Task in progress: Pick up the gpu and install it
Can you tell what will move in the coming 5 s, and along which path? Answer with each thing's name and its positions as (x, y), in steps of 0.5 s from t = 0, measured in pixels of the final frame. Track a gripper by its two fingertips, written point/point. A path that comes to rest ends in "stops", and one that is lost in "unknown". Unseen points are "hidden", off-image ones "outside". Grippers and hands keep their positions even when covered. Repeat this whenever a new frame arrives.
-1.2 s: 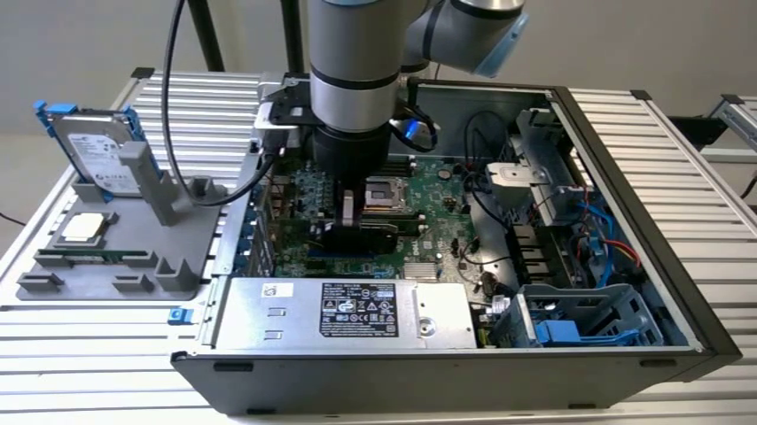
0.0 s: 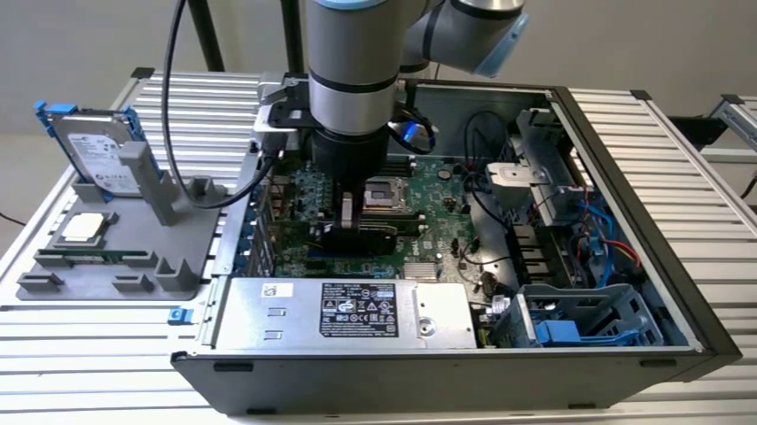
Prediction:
gripper: (345, 237)/(345, 237) (344, 238)/(344, 238) (344, 240)/(344, 240) (344, 240)/(344, 240) (345, 209)/(343, 262) (346, 204)/(343, 258) (346, 192)/(344, 246) (346, 183)/(344, 237) (345, 216)/(345, 216) stops

